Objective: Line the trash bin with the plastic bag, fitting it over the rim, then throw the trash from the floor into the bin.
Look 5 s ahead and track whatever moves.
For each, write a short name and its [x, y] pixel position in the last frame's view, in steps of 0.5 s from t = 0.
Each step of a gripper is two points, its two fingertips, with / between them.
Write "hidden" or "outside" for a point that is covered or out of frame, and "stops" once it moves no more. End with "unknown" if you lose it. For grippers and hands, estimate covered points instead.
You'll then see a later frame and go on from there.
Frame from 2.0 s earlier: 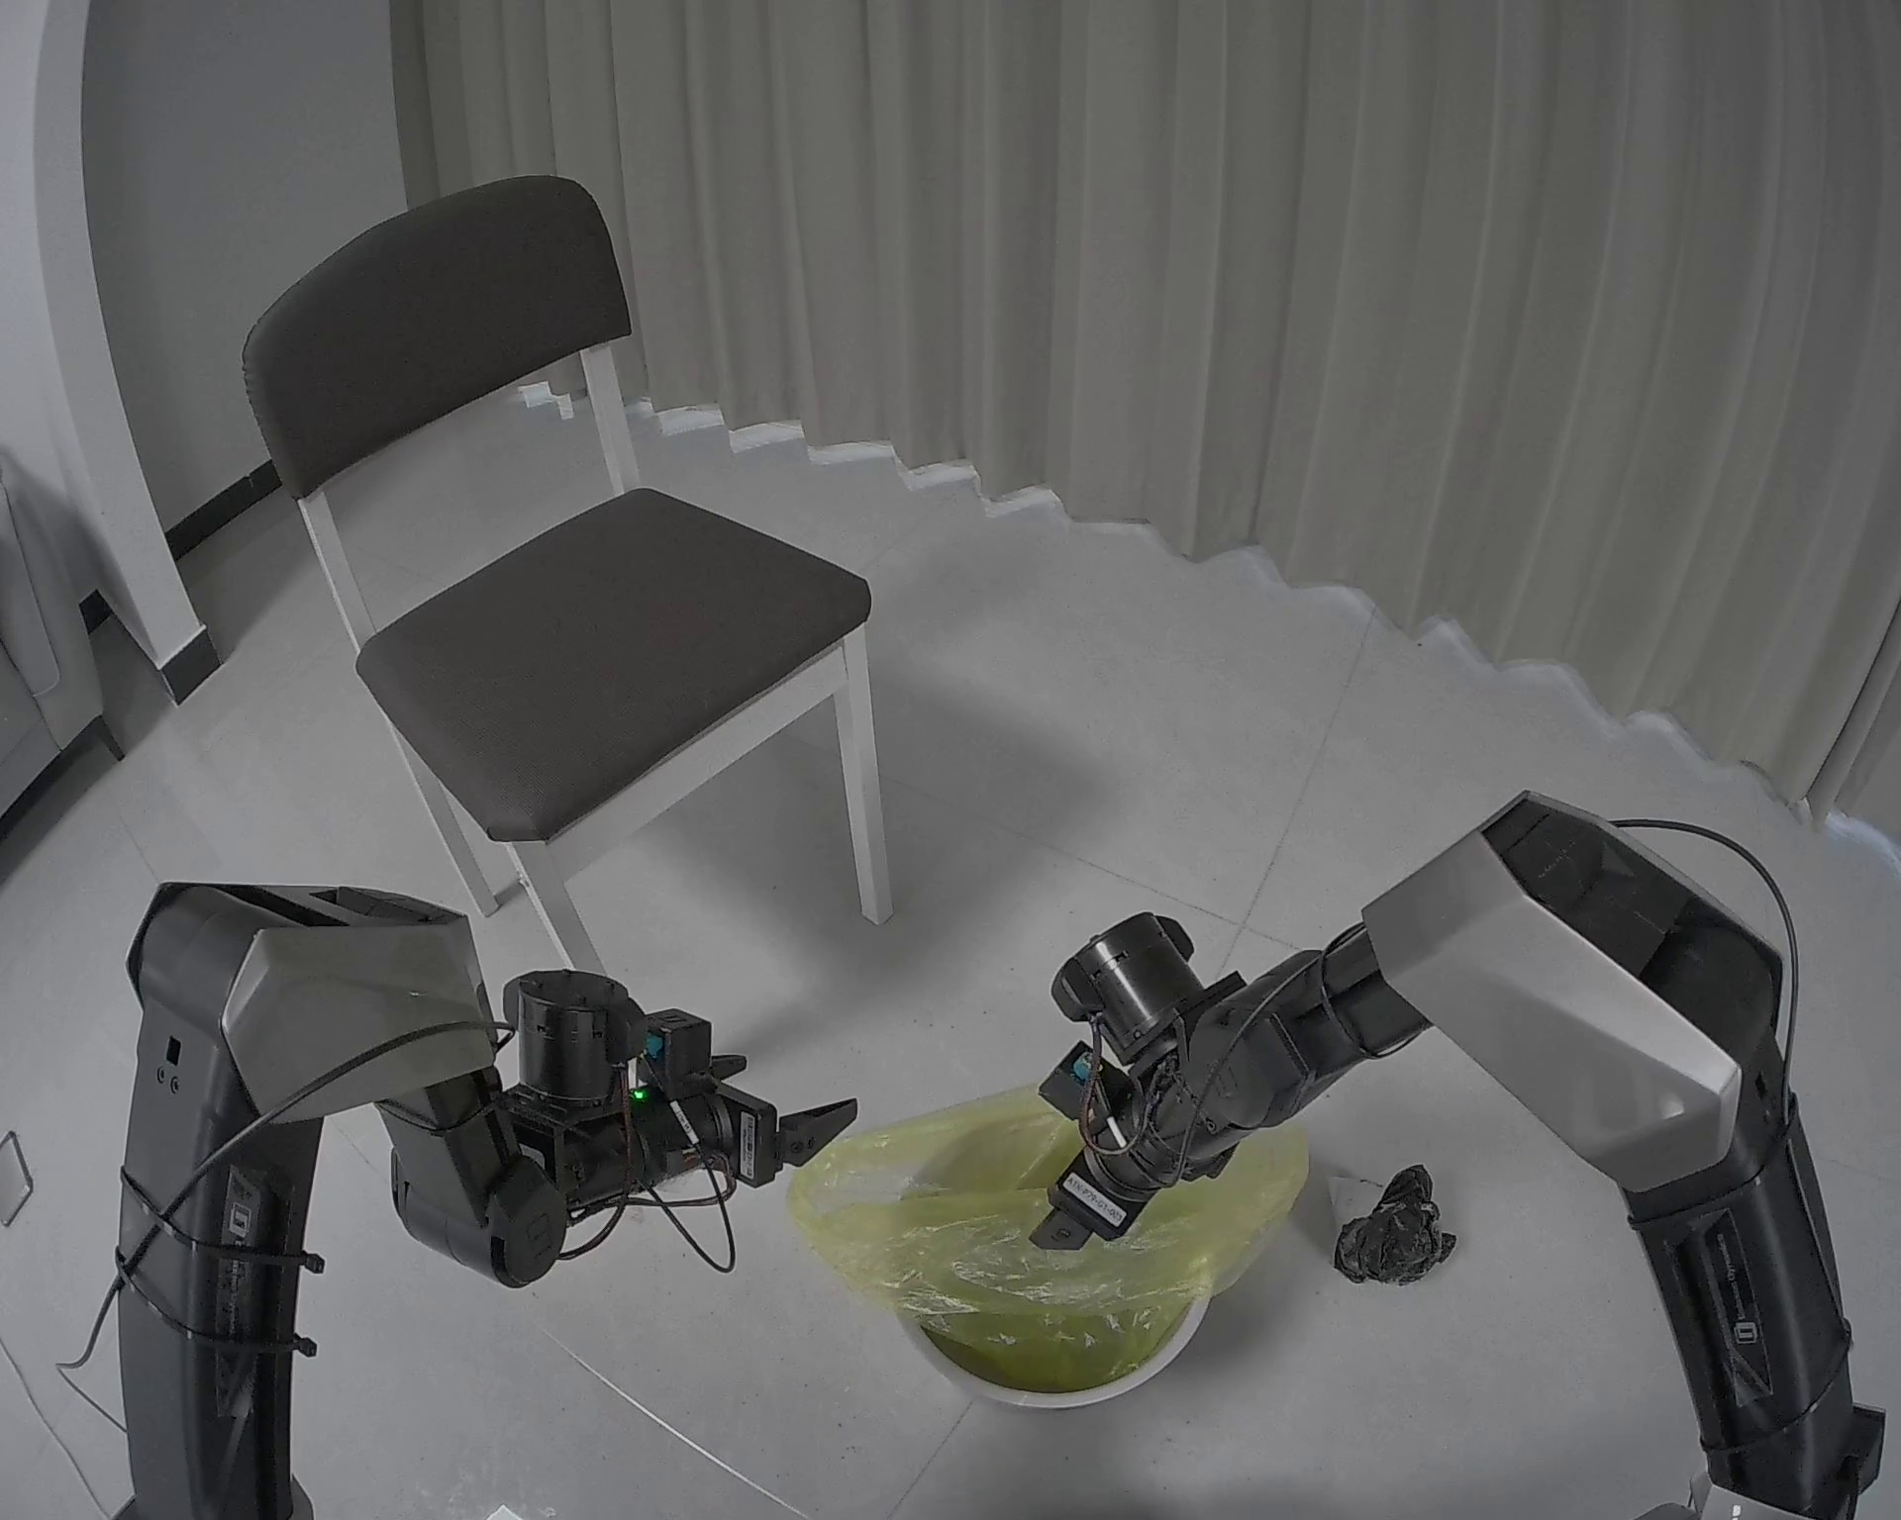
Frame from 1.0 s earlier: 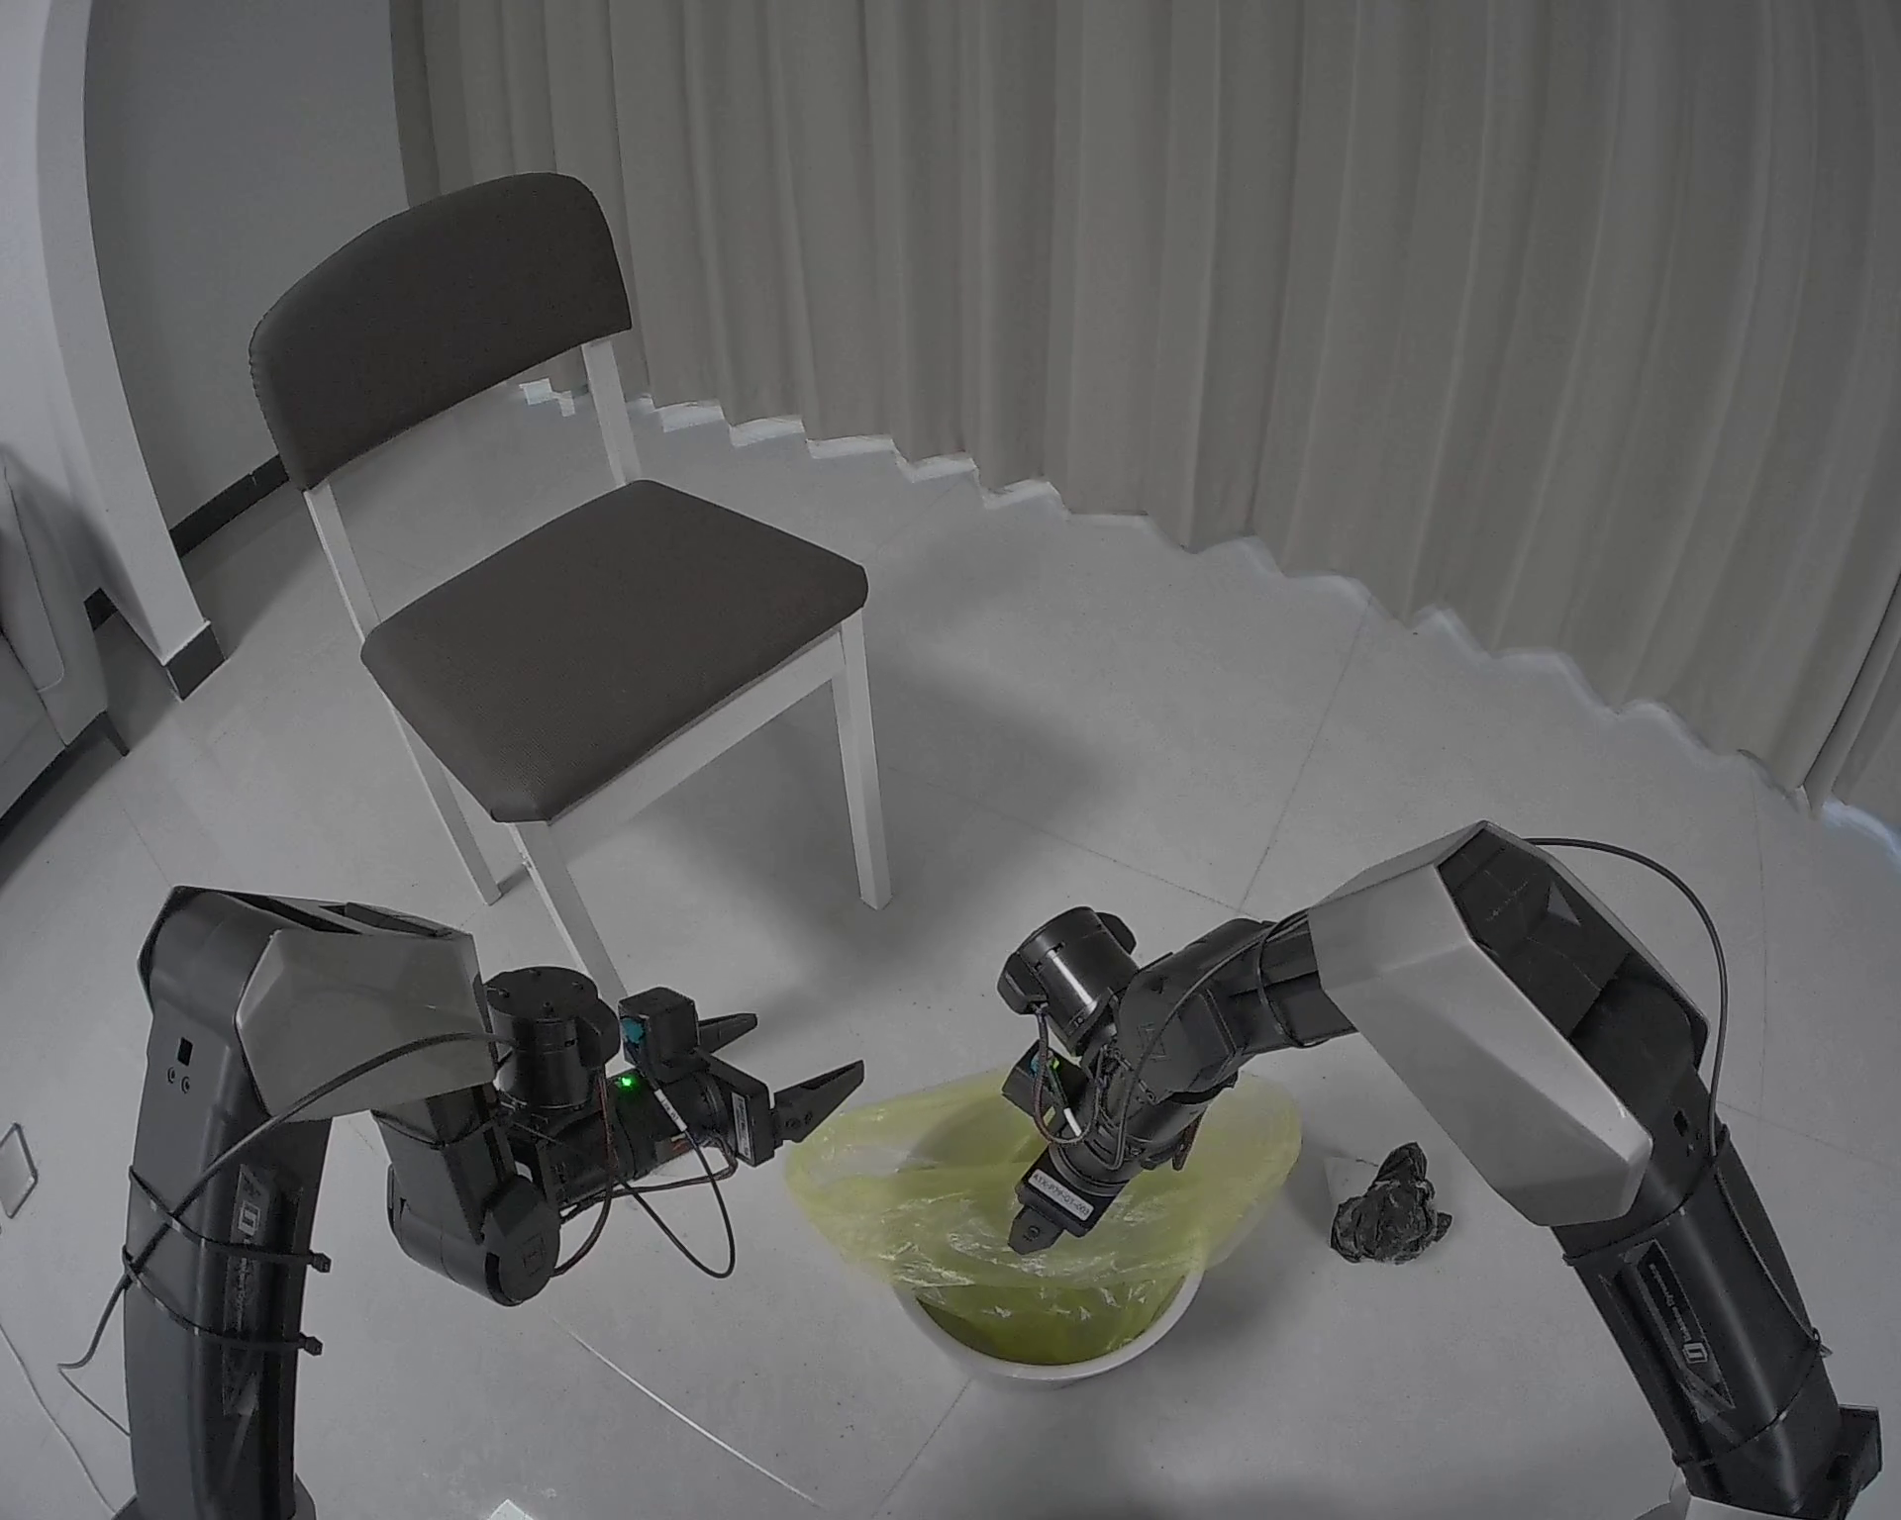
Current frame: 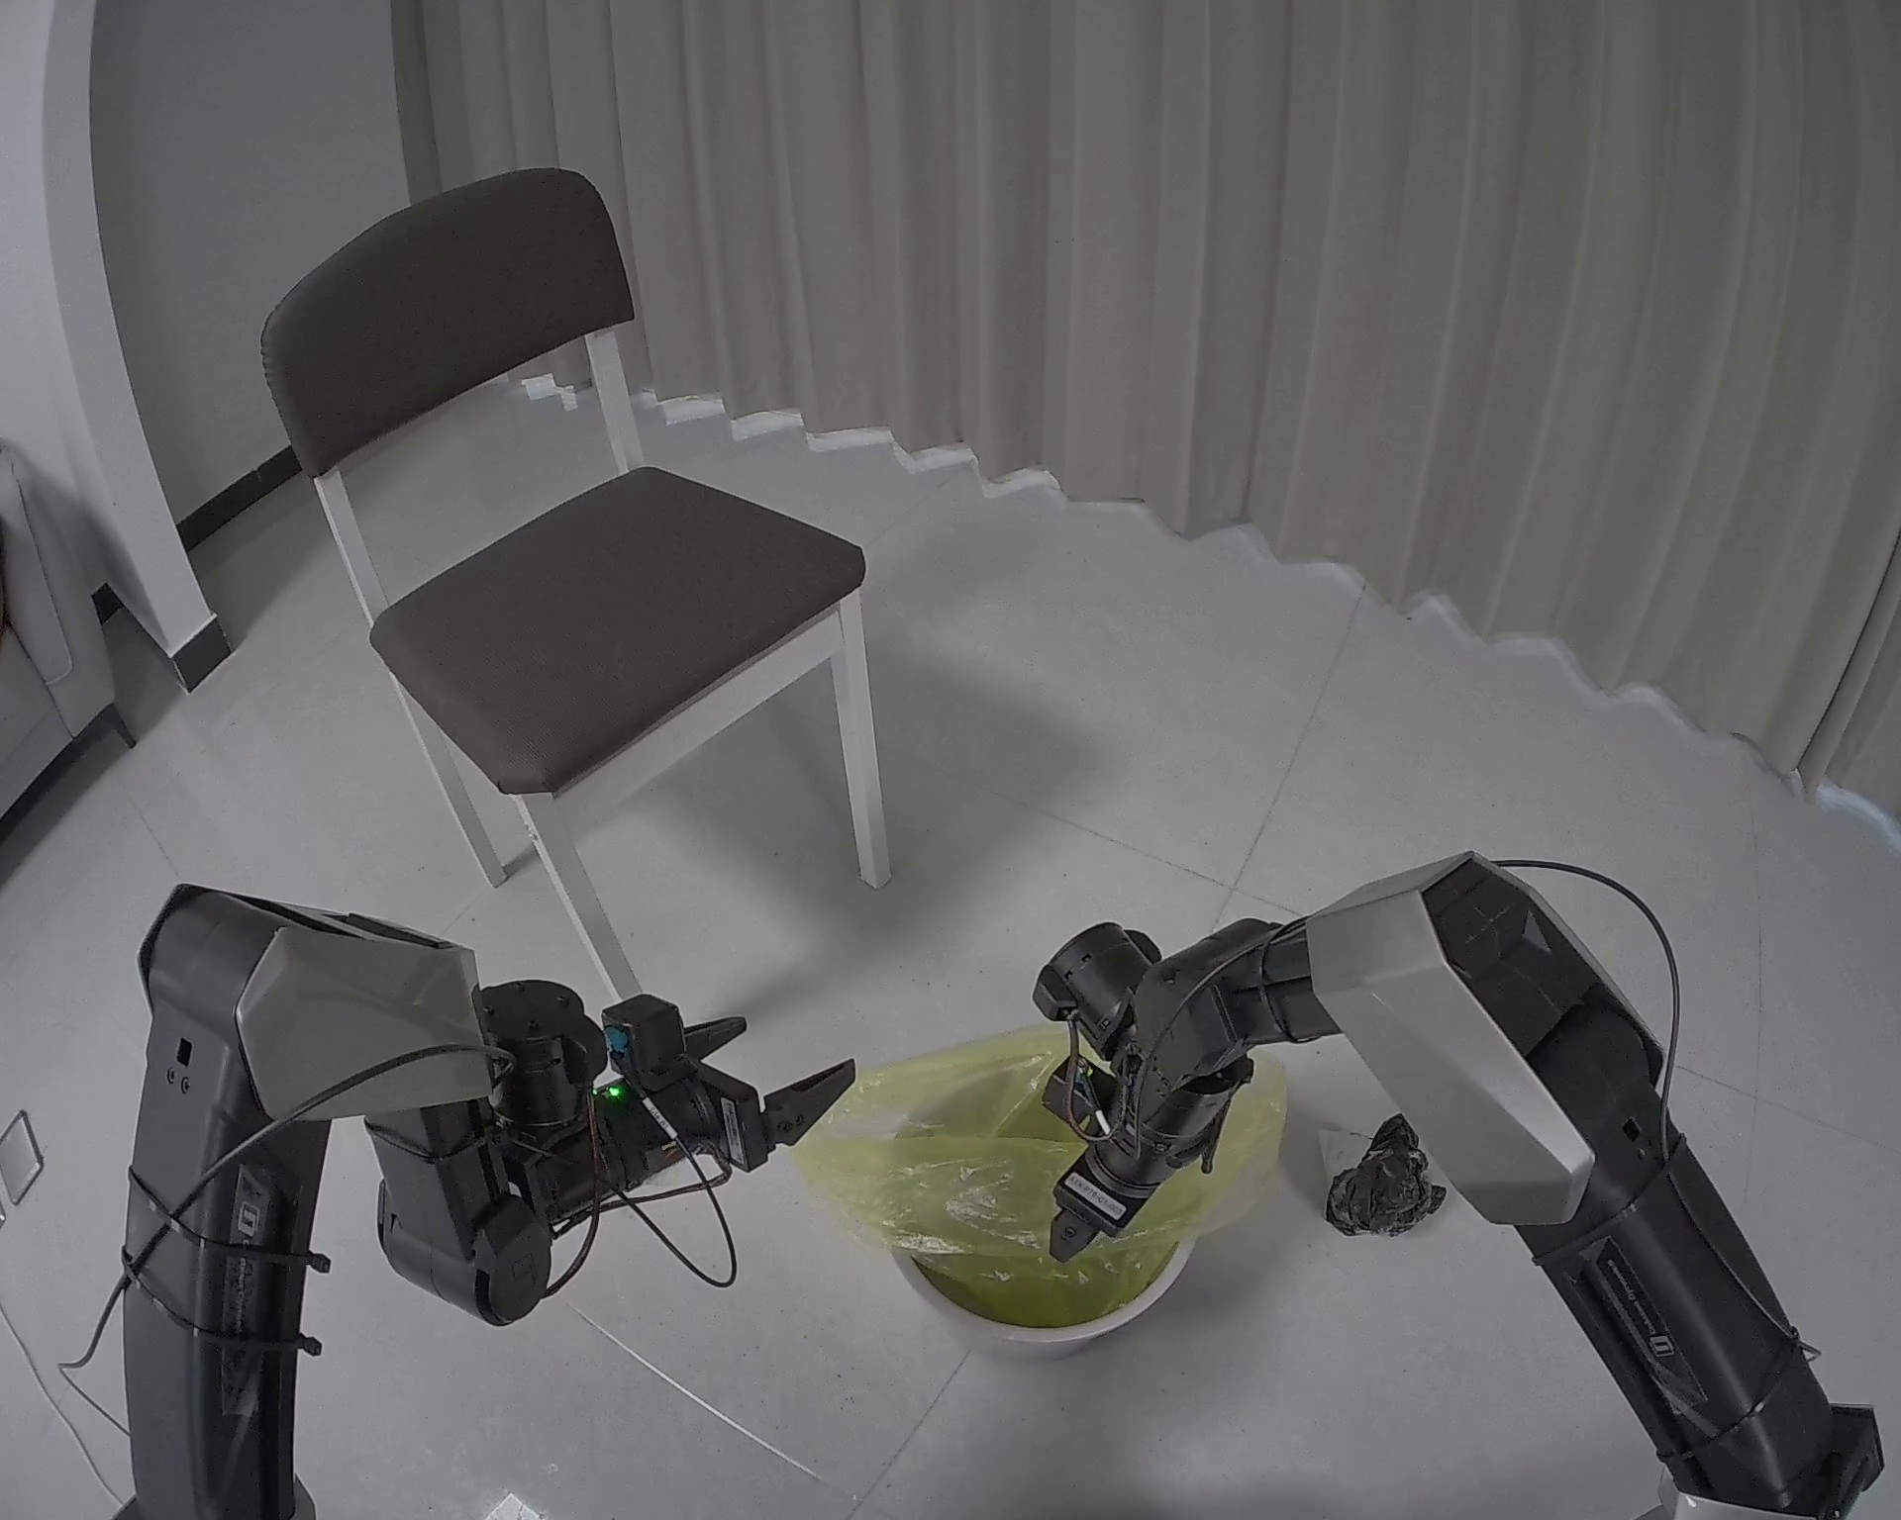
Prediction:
robot's left gripper: [748, 1028]/[852, 1074] [745, 1024]/[850, 1071] [754, 1046]/[858, 1093] [760, 1060]/[863, 1108] [765, 1067]/[868, 1116] [765, 1069]/[869, 1118] [786, 1080]/[888, 1125] [778, 1094]/[884, 1125] [765, 1103]/[868, 1153] [767, 1097]/[869, 1152] [771, 1040]/[878, 1088]
robot's right gripper: [1067, 1246]/[1146, 1158] [1094, 1207]/[1110, 1189] [1073, 1220]/[1076, 1215] [1075, 1270]/[1079, 1265] [1090, 1336]/[1092, 1330] [1071, 1393]/[1098, 1333] [1061, 1424]/[1123, 1288] [1161, 1123]/[1255, 1018] [1217, 1073]/[1302, 989] [1170, 1032]/[1253, 944] [1159, 1031]/[1244, 946]

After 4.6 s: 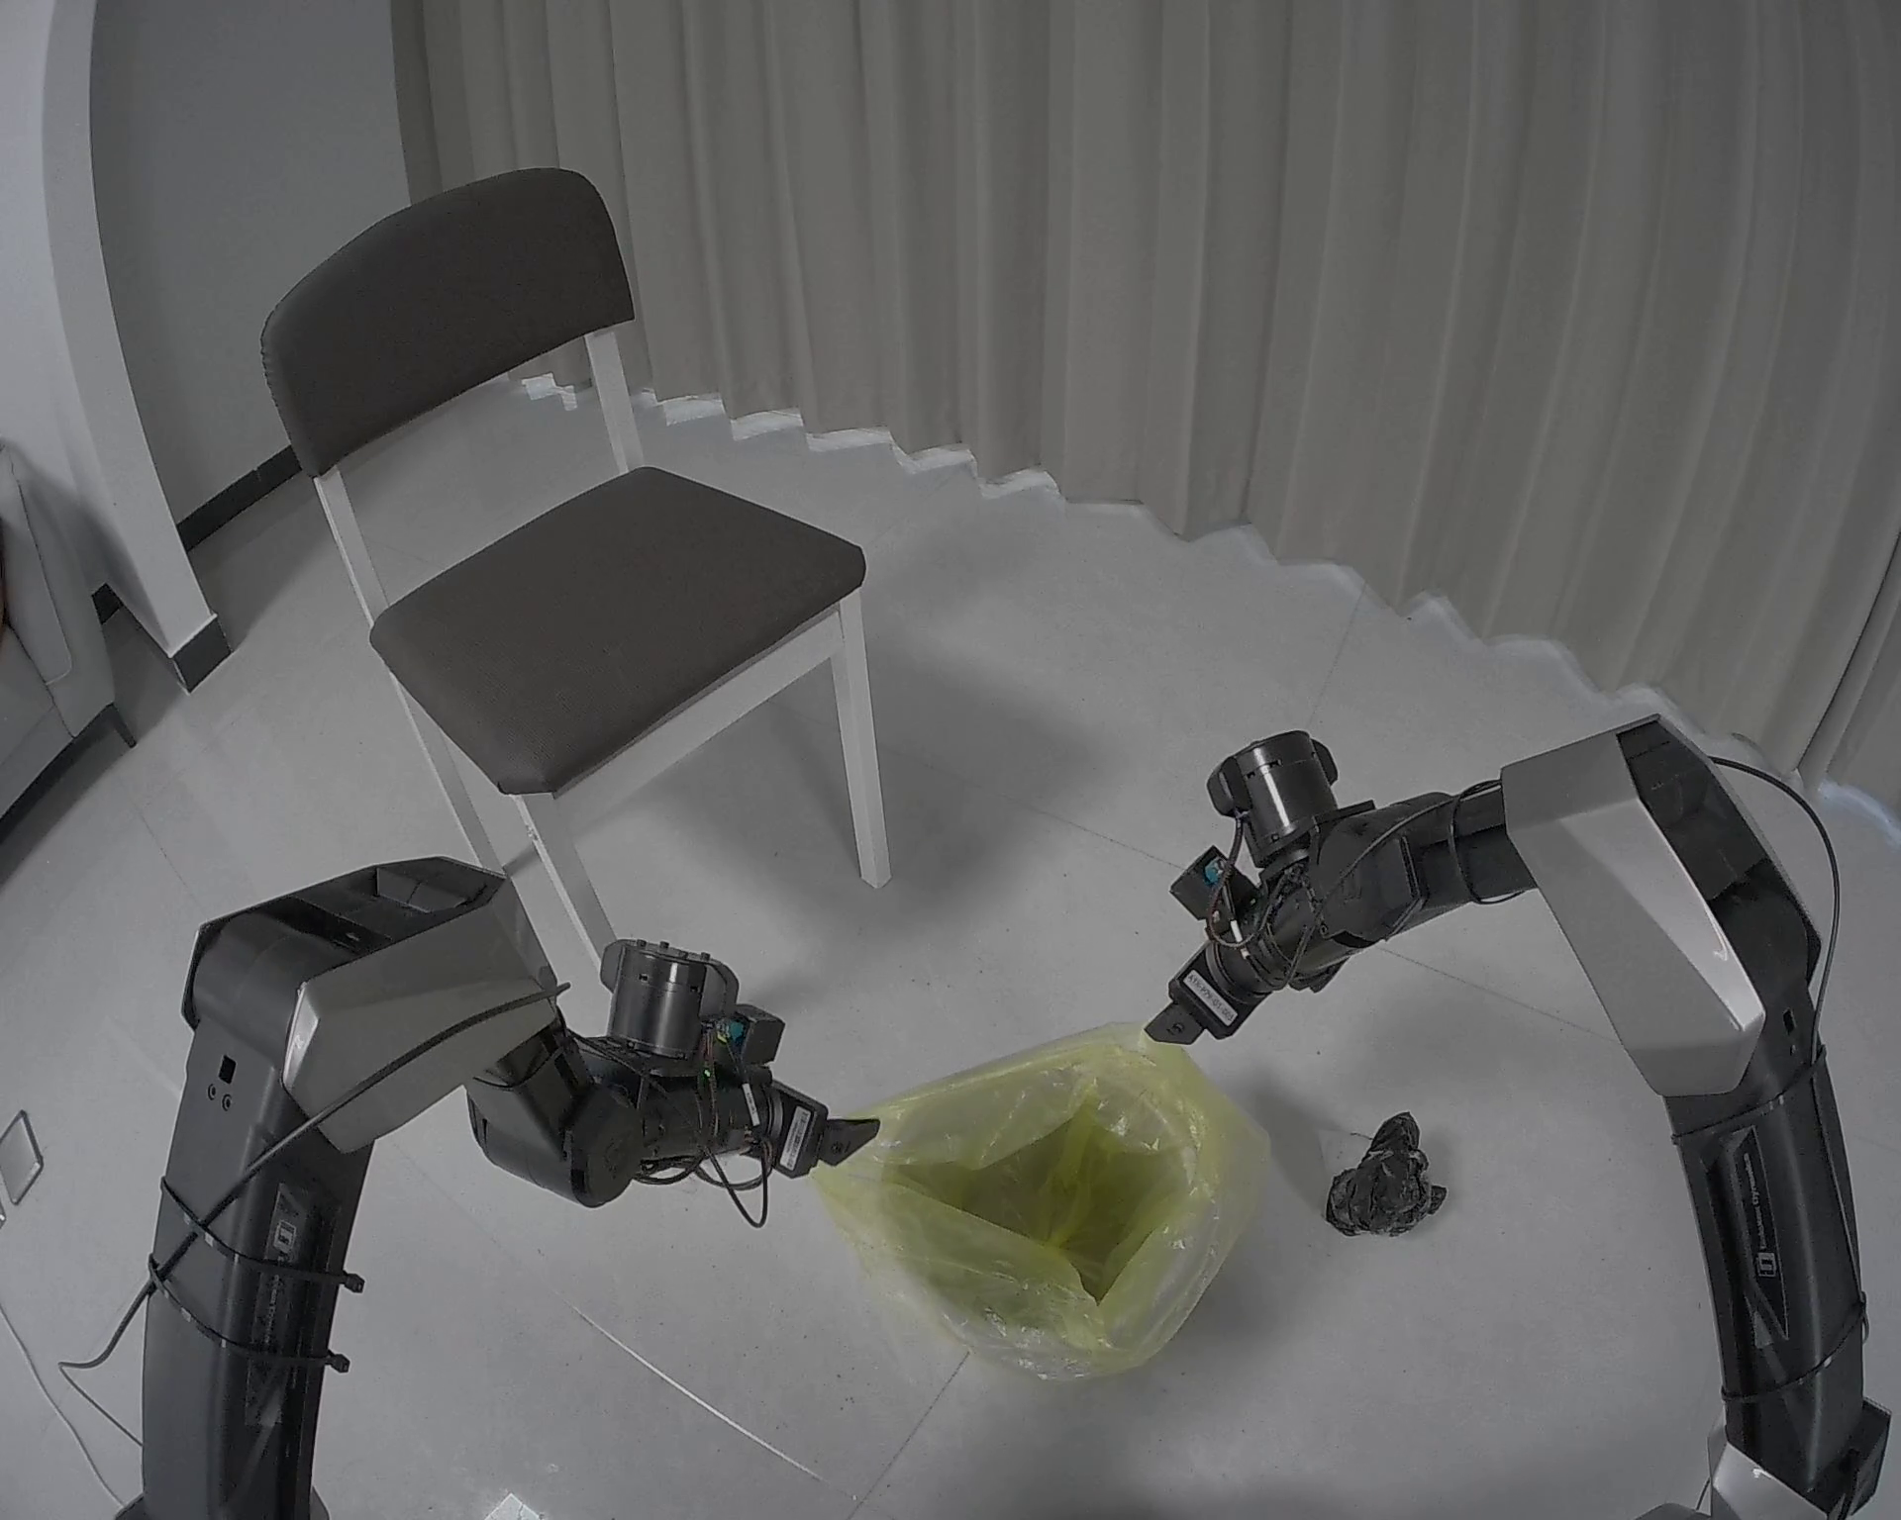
yellow plastic bag: [1046, 1196] [1046, 1146] [1043, 1113] [1045, 1116] [1049, 1128] [1049, 1125] [1049, 1128] [1049, 1131] [1046, 1137] stops
crumpled black trash: [1384, 1181] [1375, 1140] [1369, 1110] stops
robot's left gripper: [771, 1074]/[874, 1129] [771, 1032]/[879, 1075] [767, 1013]/[877, 1053] [770, 1021]/[879, 1058] [764, 1018]/[871, 1046] [734, 1037]/[836, 1084] [738, 1029]/[835, 1086] [735, 1028]/[836, 1080] [747, 1019]/[850, 1070] [767, 973]/[872, 1018] [787, 1100]/[889, 1148]
robot's right gripper: [1162, 1025]/[1245, 938] [1154, 1014]/[1240, 930] [1156, 1043]/[1239, 962] [1218, 1058]/[1295, 982] [1231, 1188]/[1302, 1114] [1221, 1127]/[1299, 1054] [1093, 1034]/[1178, 947] [1025, 1164]/[1097, 1066] [978, 1245]/[1043, 1138] [1065, 1069]/[1154, 977] [1258, 951]/[1351, 887]

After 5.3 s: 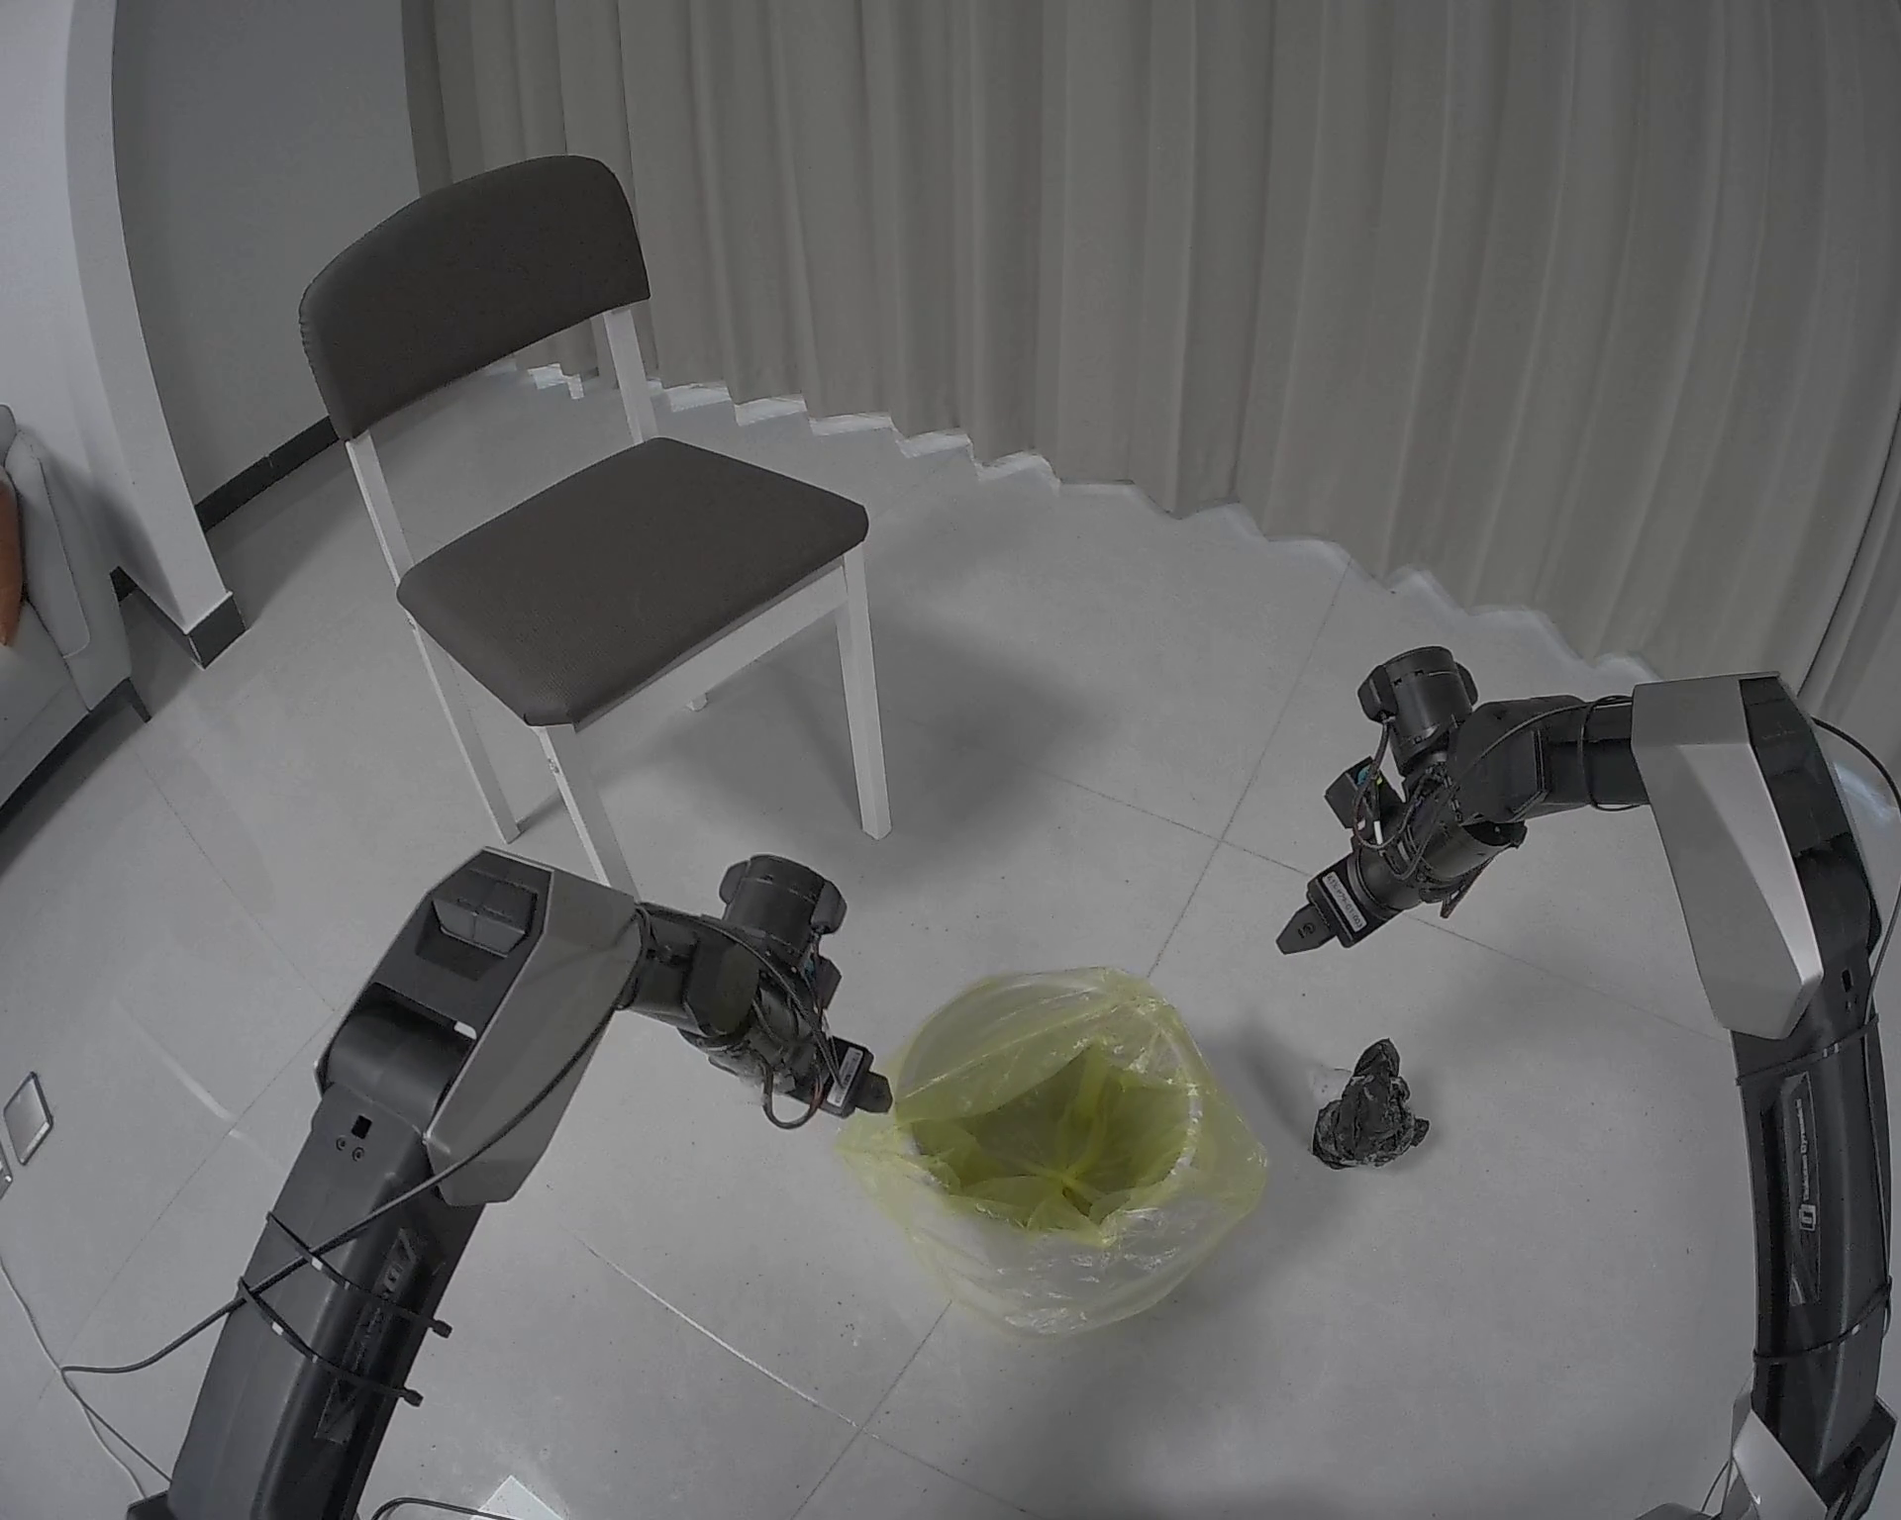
crumpled black trash: [1369, 1110] [1369, 1110] [1369, 1110] [1369, 1111] [1368, 1116] [1357, 903] [1114, 968] [1070, 1077] [1076, 1133] [1071, 1161] [1063, 1187]
robot's left gripper: [776, 1064]/[882, 1106] [752, 889]/[866, 924] [695, 894]/[812, 924] [667, 883]/[785, 909] [665, 873]/[783, 899] [665, 875]/[783, 901] [679, 878]/[798, 905] [672, 873]/[793, 900] [669, 867]/[790, 891] stops
robot's right gripper: [1289, 945]/[1381, 886] [1315, 985]/[1405, 929] [1328, 1064]/[1415, 1023] [1339, 1063]/[1425, 1029] [1346, 1106]/[1395, 1087] [1364, 880]/[1370, 878] [1142, 885]/[1148, 881] [1067, 1043]/[1072, 1038] [1042, 1094]/[1138, 1002] [1012, 1161]/[1098, 1049] [1054, 1059]/[1133, 941]

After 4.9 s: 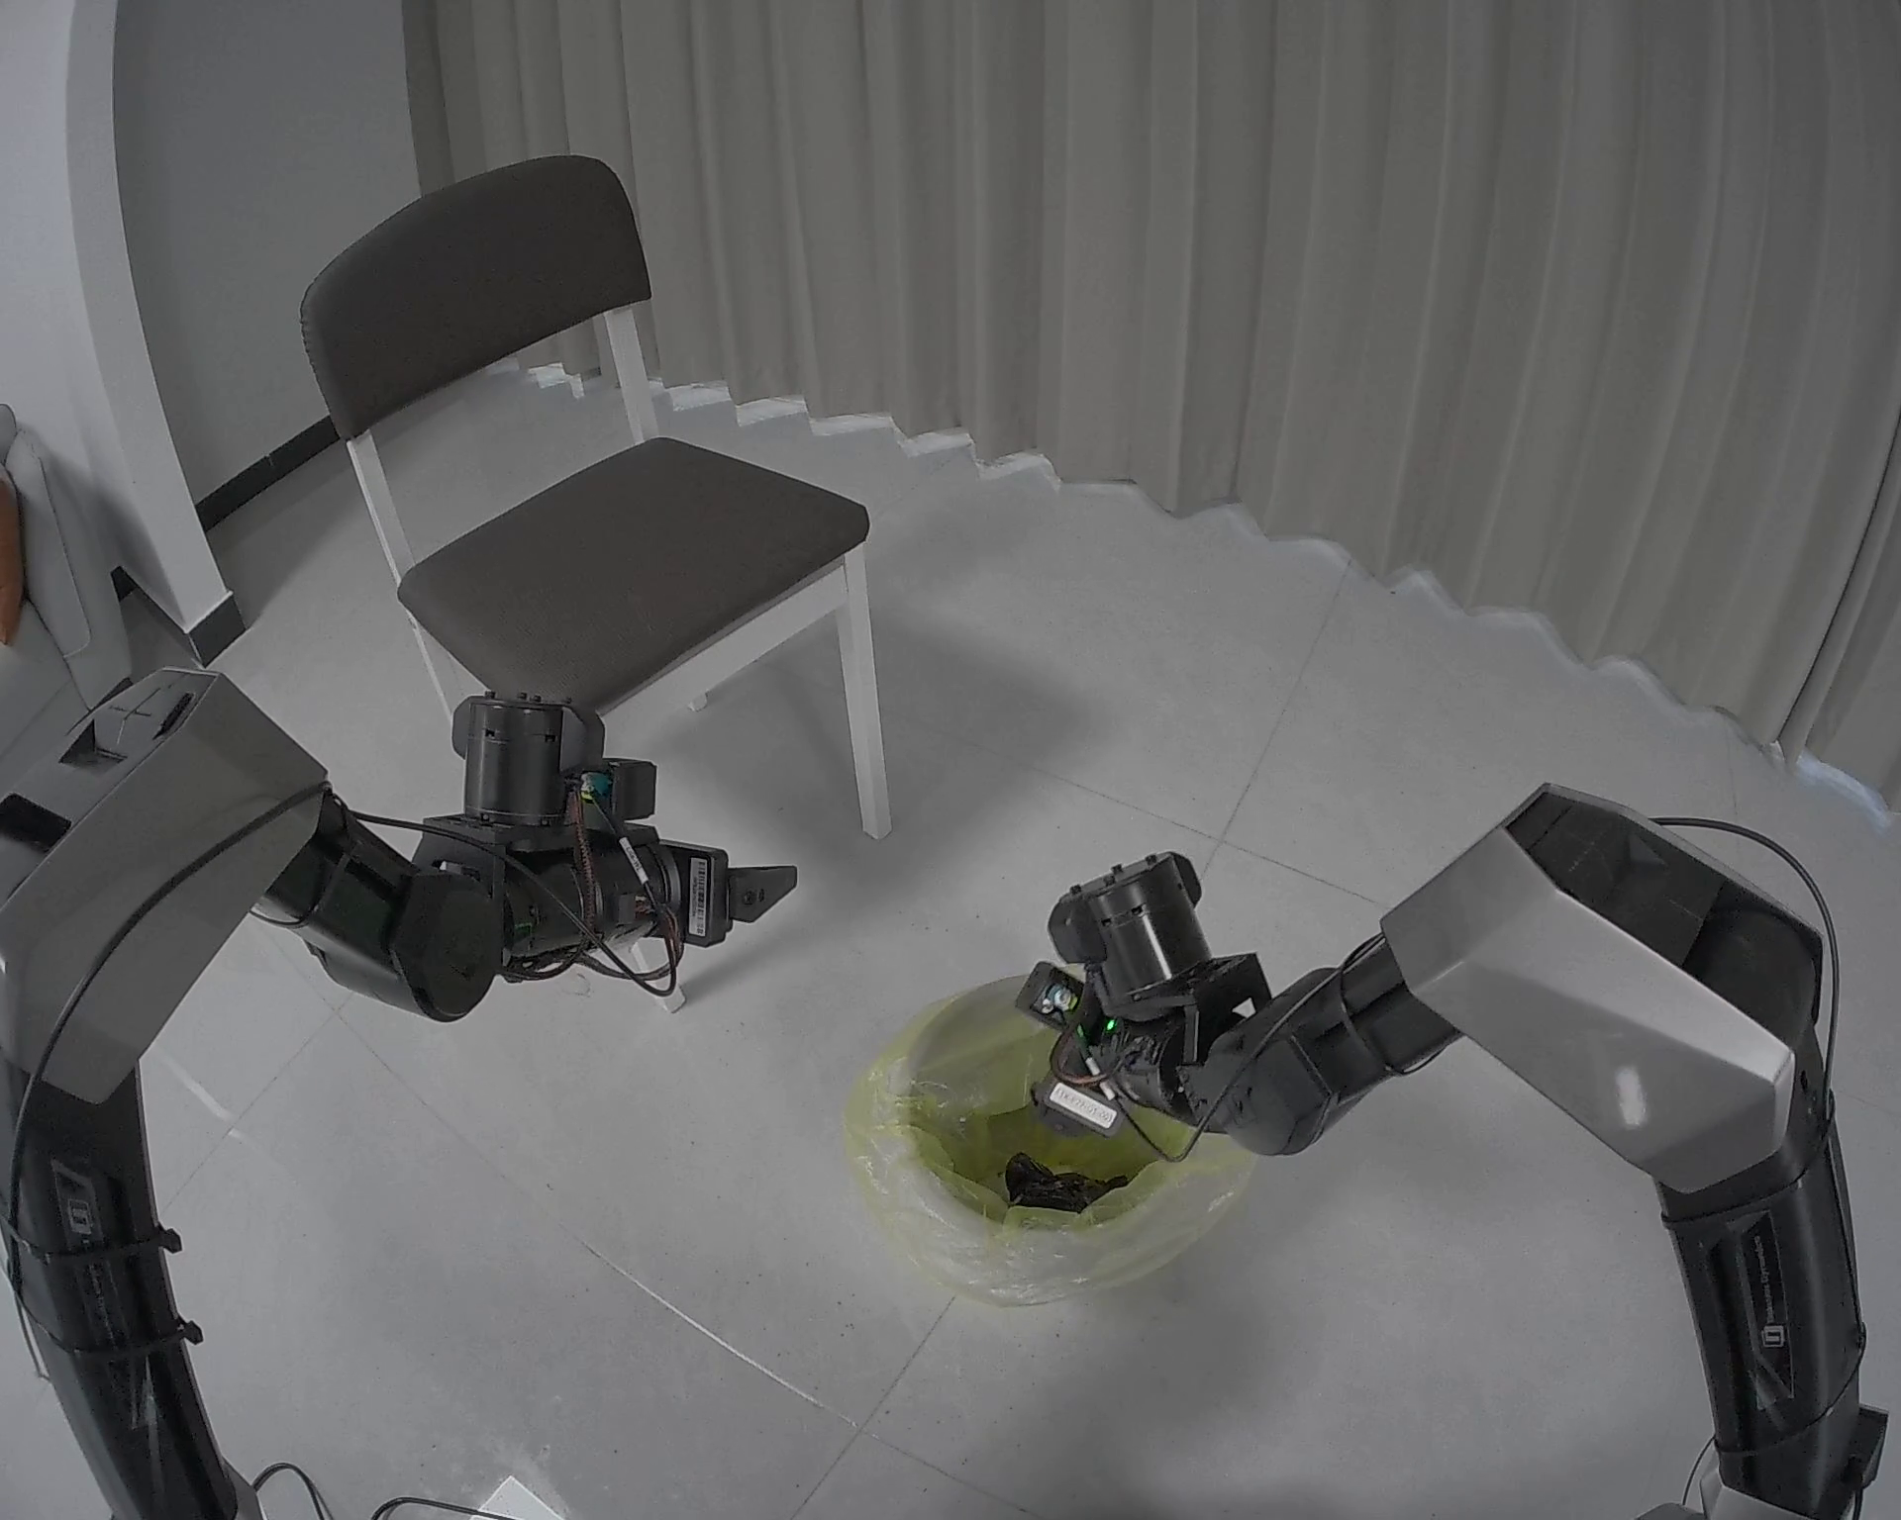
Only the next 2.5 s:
robot's left gripper: [668, 857]/[791, 882] [632, 788]/[762, 800] [380, 702]/[512, 696] [156, 805]/[267, 817] [65, 1122]/[180, 1233] [89, 1267]/[222, 1329]
robot's right gripper: [1049, 1079]/[1124, 959] [1105, 859]/[1233, 779] [1506, 574]/[1638, 563] outside [1895, 1187]/outside [1800, 1273]/outside

